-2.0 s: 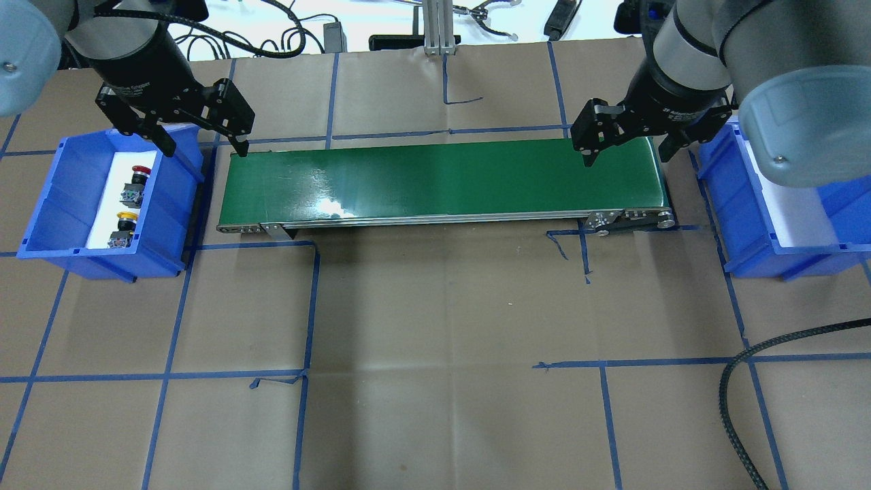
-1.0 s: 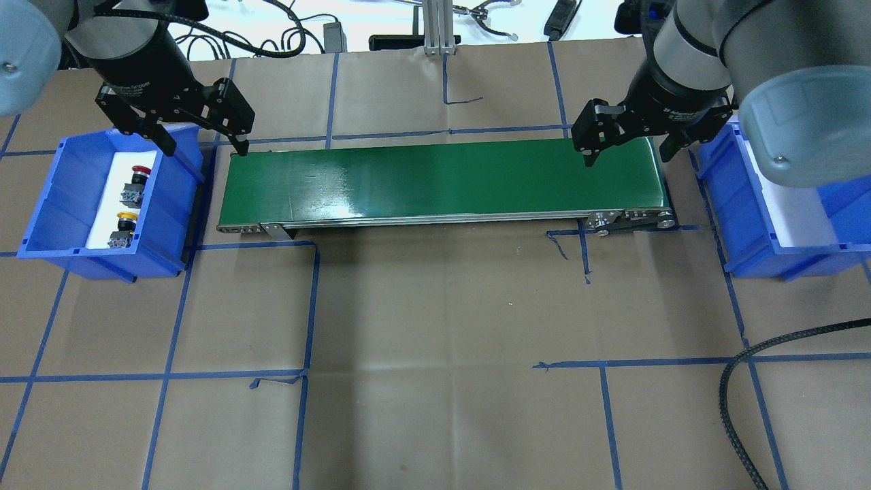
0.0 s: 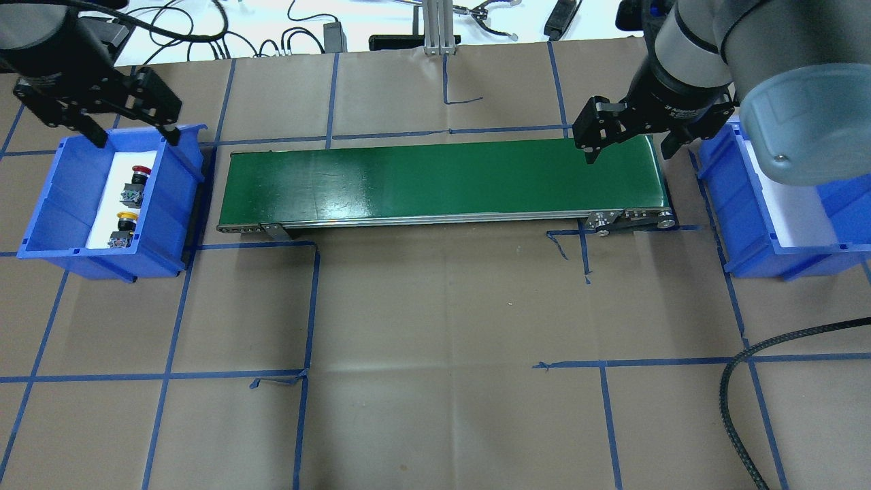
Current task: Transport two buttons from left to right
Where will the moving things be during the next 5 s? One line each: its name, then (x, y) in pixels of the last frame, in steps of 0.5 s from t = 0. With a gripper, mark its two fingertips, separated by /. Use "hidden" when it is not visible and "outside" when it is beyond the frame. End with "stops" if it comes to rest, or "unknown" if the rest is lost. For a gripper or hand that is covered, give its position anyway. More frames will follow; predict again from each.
yellow-capped push button: (122, 230) (122, 230) (122, 230) (122, 230) (122, 230) (122, 230) (122, 230) (117, 229) (104, 227) (80, 180) (103, 162)
robot's left gripper: (59, 146)/(126, 142) outside/(42, 168) (2, 177)/(57, 173) (60, 178)/(109, 176) (79, 196)/(126, 195) (105, 224)/(149, 222) (110, 232)/(151, 230) (119, 231)/(138, 231) (93, 214)/(114, 213) (53, 173)/(75, 172) (122, 143)/(145, 143)

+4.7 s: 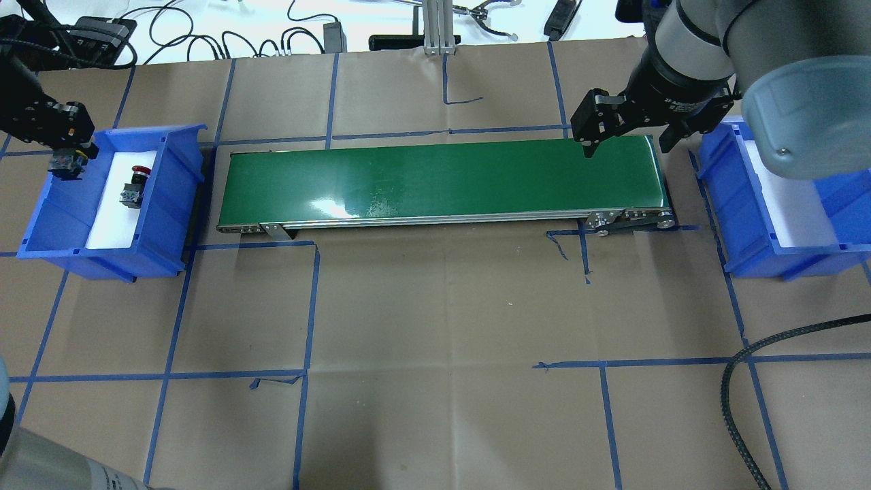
yellow-capped push button: (68, 158) (134, 166) (200, 174) (259, 181) (273, 184) (288, 186) (301, 186) (314, 186) (328, 185) (340, 184) (353, 184)
robot's left gripper: (70, 155)/(92, 155) (179, 145)/(201, 144) (247, 168)/(268, 167) (256, 179)/(276, 179) (250, 178)/(283, 178) (225, 154)/(275, 153) (195, 124)/(250, 122) (124, 124)/(180, 122) (52, 142)/(104, 143) (62, 151)/(111, 152) (91, 167)/(136, 168)

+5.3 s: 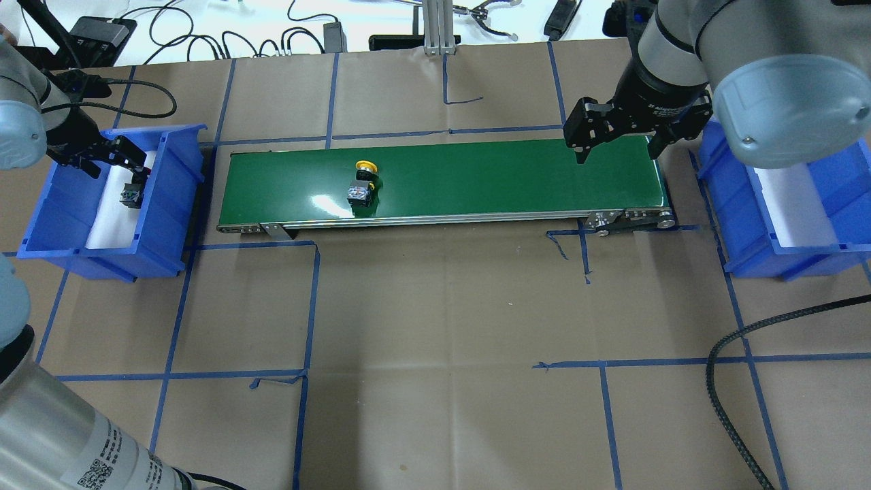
yellow-capped push button: (362, 184) (375, 183) (389, 182) (402, 182) (415, 181) (430, 181) (443, 180) (456, 178) (469, 178) (478, 178) (496, 177)
red-capped push button: (135, 186) (135, 186) (135, 186) (132, 183) (119, 170) (109, 152) (129, 142) (149, 131) (213, 144) (246, 157) (271, 172)
robot's left gripper: (98, 173)/(143, 174) (107, 183)/(150, 184) (115, 187)/(154, 188) (124, 186)/(144, 186) (111, 172)/(131, 173) (74, 149)/(96, 150) (57, 139)/(80, 138) (122, 132)/(145, 129) (207, 142)/(230, 138) (243, 165)/(264, 162) (243, 171)/(282, 164)
robot's right gripper: (582, 157)/(648, 153) (581, 147)/(647, 143) (581, 143)/(647, 140) (581, 142)/(647, 139) (581, 142)/(647, 139) (580, 139)/(647, 136) (581, 139)/(647, 136) (581, 140)/(647, 137) (576, 145)/(640, 141) (566, 142)/(626, 139) (560, 147)/(617, 145)

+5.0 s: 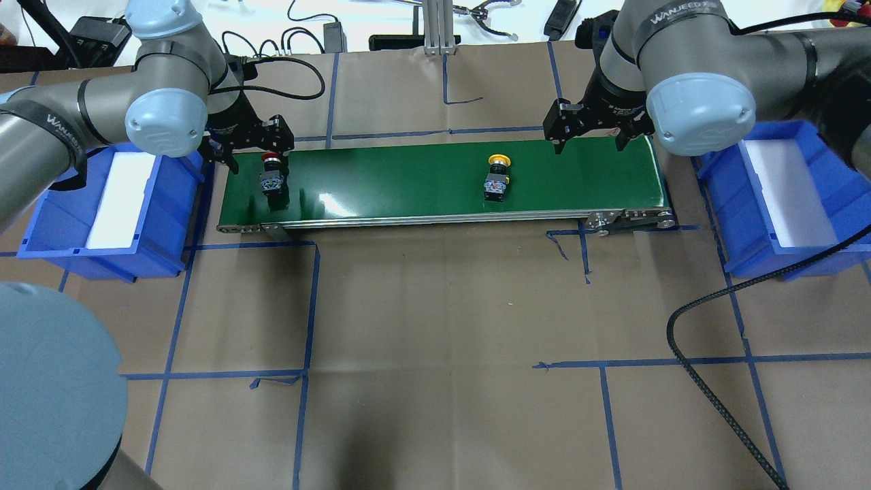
yellow-capped push button: (497, 177) (511, 177) (525, 176) (538, 175) (551, 174) (563, 174) (577, 171) (634, 146) (760, 128) (817, 153) (810, 188)
red-capped push button: (272, 173) (285, 174) (301, 174) (313, 174) (324, 173) (336, 172) (348, 171) (360, 170) (372, 170) (384, 170) (395, 169)
robot's left gripper: (241, 170)/(282, 163) (220, 144)/(272, 136) (195, 146)/(255, 137) (186, 159)/(252, 150) (180, 160)/(249, 153) stops
robot's right gripper: (559, 147)/(616, 145) (542, 140)/(595, 141) (542, 157)/(594, 159) (543, 154)/(593, 160) (542, 158)/(591, 164) (544, 171)/(591, 176) (563, 176)/(595, 178) (611, 152)/(636, 152) (741, 131)/(769, 128) (802, 154)/(828, 148) (793, 190)/(817, 184)

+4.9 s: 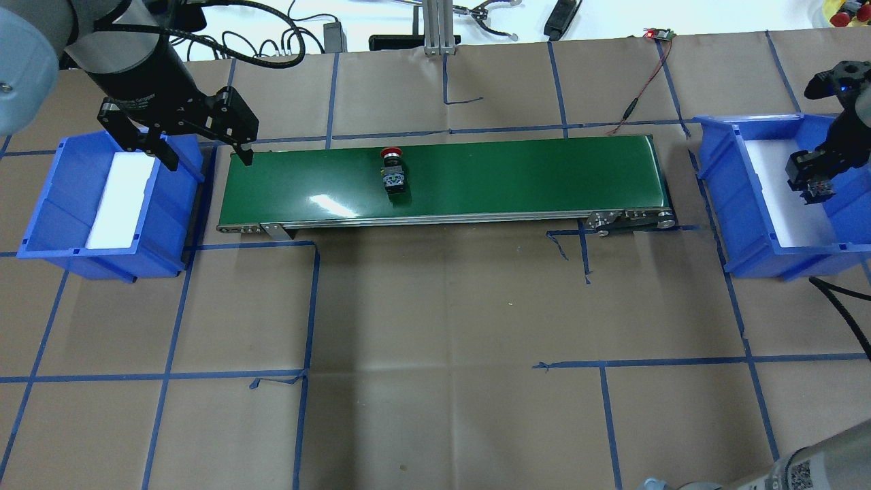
yellow-capped push button: (814, 182) (797, 205) (788, 216) (782, 218) stops
red-capped push button: (392, 169) (405, 169) (418, 167) (429, 167) (440, 167) (452, 166) (462, 166) (472, 165) (484, 165) (497, 165) (506, 165)
robot's right gripper: (796, 183)/(821, 177) (780, 206)/(804, 200) (770, 218)/(794, 213) (764, 219)/(806, 211) (780, 199)/(834, 188) (799, 141)/(862, 135) (683, 102)/(747, 102) (580, 112)/(642, 115) (545, 123)/(603, 127) (534, 130)/(588, 135) (530, 140)/(582, 145)

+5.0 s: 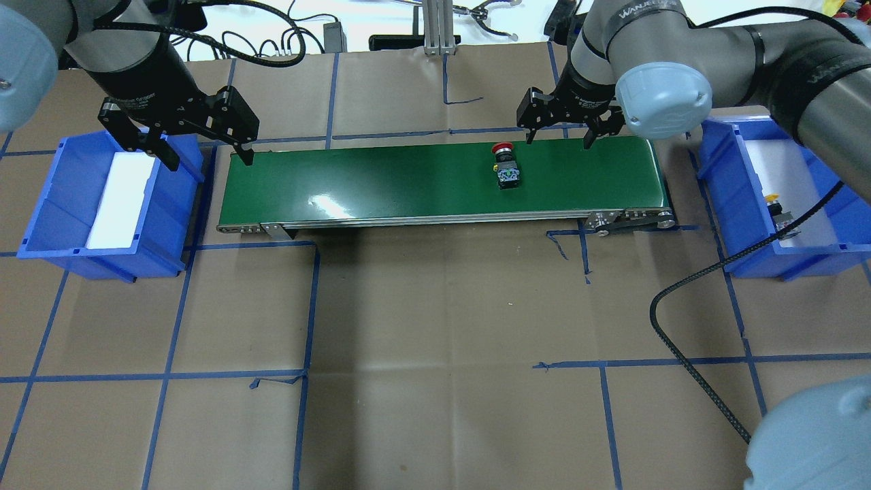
red-capped push button: (506, 165) (522, 163) (532, 163) (552, 161) (595, 146) (701, 126) (810, 131) (823, 136) (792, 141) (776, 156) (767, 163)
robot's right gripper: (530, 140)/(582, 145) (521, 145)/(570, 150) (514, 162)/(561, 166) (532, 175)/(559, 176) (576, 154)/(599, 154) (705, 128)/(732, 127) (818, 143)/(845, 140) (803, 146)/(827, 144) (774, 150)/(796, 147) (759, 168)/(780, 166) (749, 169)/(781, 167)

